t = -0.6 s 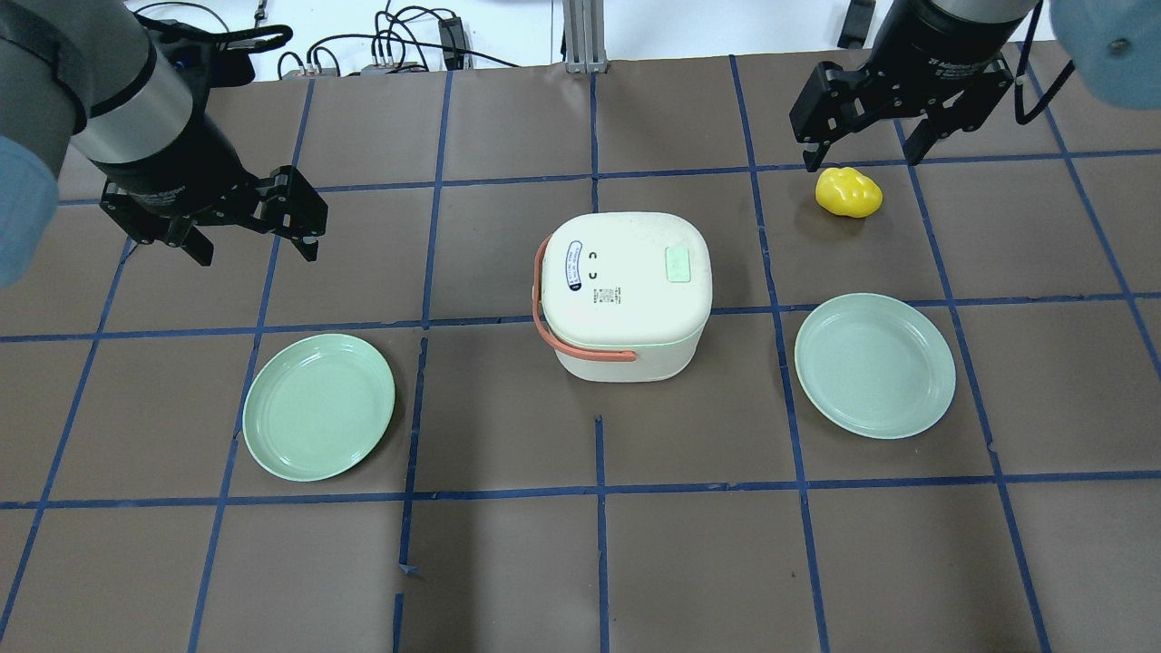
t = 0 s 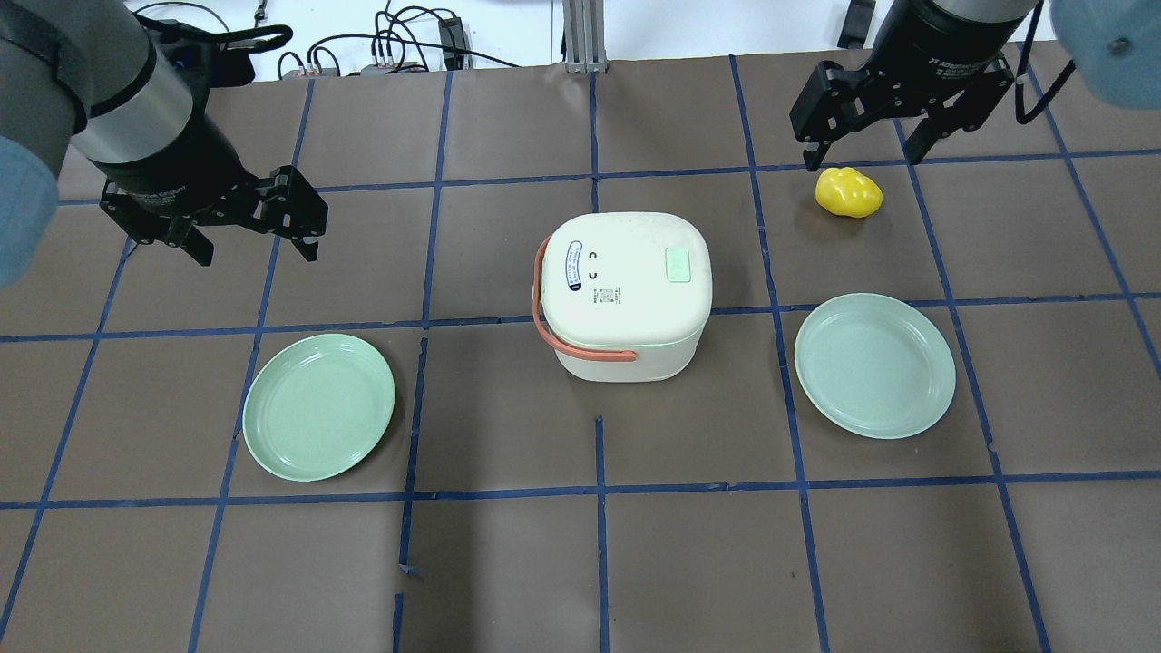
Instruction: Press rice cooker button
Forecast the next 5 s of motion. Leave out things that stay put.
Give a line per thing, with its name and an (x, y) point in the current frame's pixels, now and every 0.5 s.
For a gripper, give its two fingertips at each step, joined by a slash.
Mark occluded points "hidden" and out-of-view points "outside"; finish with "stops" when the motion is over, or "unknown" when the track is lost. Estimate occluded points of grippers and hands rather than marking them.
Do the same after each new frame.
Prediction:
robot's right gripper: (813, 163)/(906, 157) (815, 165)/(903, 157) (838, 175)/(849, 174) (789, 192)/(790, 192) (743, 206)/(744, 206) (707, 224)/(709, 224) (690, 239)/(692, 239) (678, 253)/(679, 252) stops

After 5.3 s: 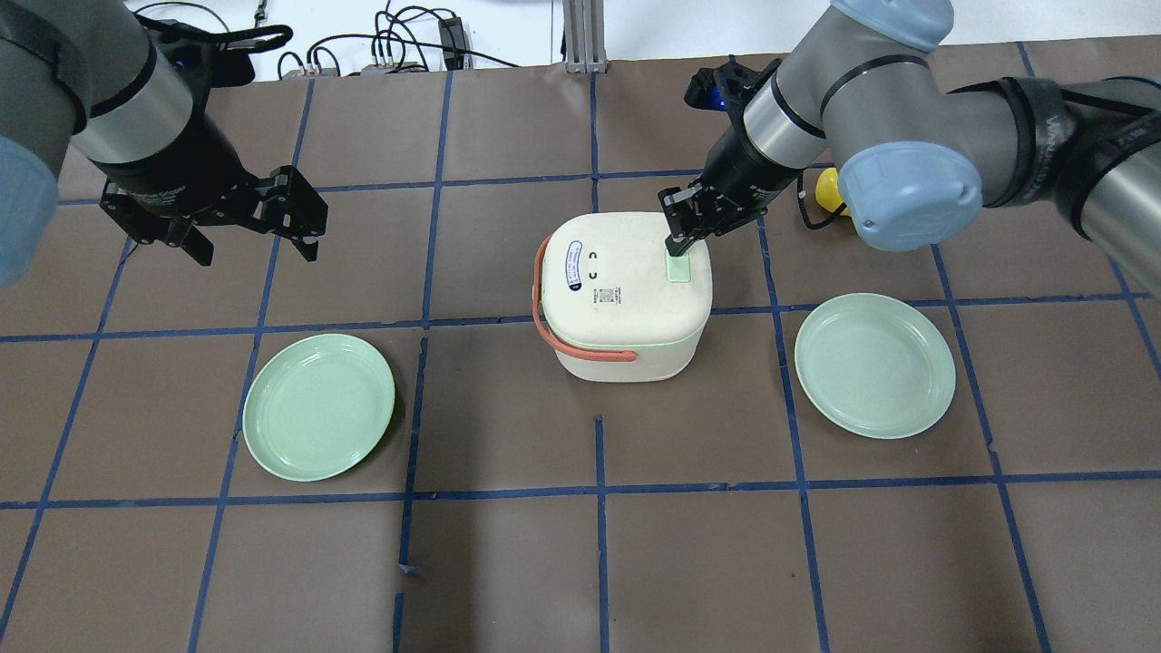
white rice cooker lid: (626, 281) (626, 281) (626, 280) (626, 278) (614, 270) (582, 252) (550, 233) stops
robot's right gripper: (673, 248)/(674, 248) (672, 247)/(674, 247) (672, 248)/(674, 248) (672, 247)/(673, 247) (667, 229)/(685, 228) (667, 193)/(737, 192) (738, 167)/(828, 161) (809, 173)/(906, 164) (804, 195)/(899, 187) stops

